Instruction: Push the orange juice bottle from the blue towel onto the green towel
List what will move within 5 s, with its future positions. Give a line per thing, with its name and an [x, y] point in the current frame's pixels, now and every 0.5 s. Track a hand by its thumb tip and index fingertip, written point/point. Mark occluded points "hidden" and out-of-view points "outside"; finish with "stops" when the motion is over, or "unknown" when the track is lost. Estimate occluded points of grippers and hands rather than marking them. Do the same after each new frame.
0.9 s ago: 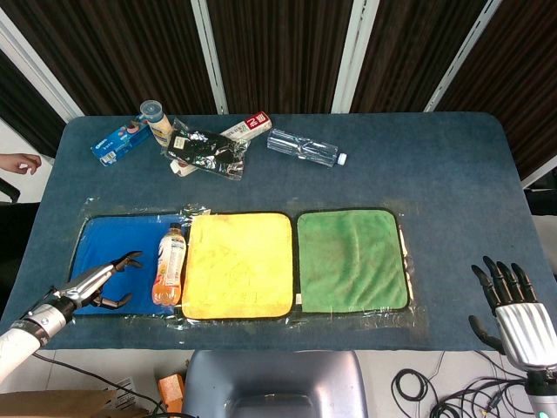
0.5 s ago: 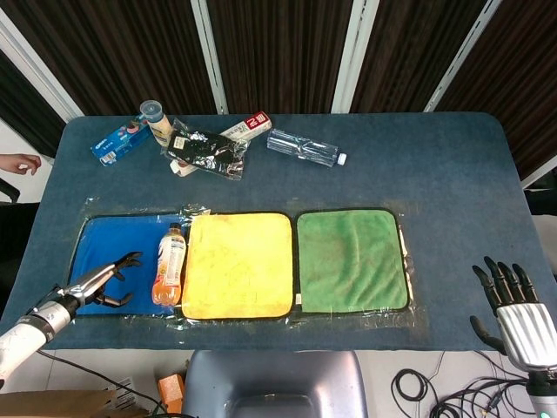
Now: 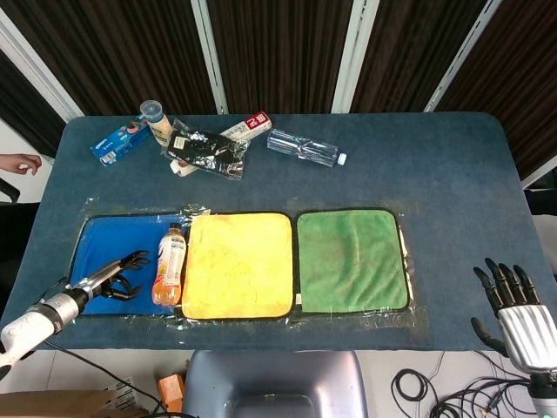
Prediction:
orange juice bottle: [170, 266] [174, 266] [198, 265] [218, 265] [237, 265] [258, 265] [277, 264] [291, 264] [307, 264] [318, 265] [331, 265]
left robot hand: [140, 286]/[148, 252] [147, 282]/[158, 250] [169, 281]/[182, 251] [190, 285]/[203, 252] [212, 291]/[223, 253] [235, 293]/[245, 255] [253, 296]/[264, 258] [266, 294]/[278, 256] [282, 297]/[294, 261] [295, 296]/[305, 260] [308, 300]/[320, 264]
right robot hand: [473, 318]/[474, 267] [473, 317]/[475, 266] [473, 316]/[475, 266] [474, 317]/[476, 266] [474, 317]/[475, 266] [476, 317]/[477, 266] [477, 318]/[479, 266] [481, 318]/[484, 266] [486, 319]/[492, 267] [493, 321]/[501, 269] [494, 325]/[502, 272]

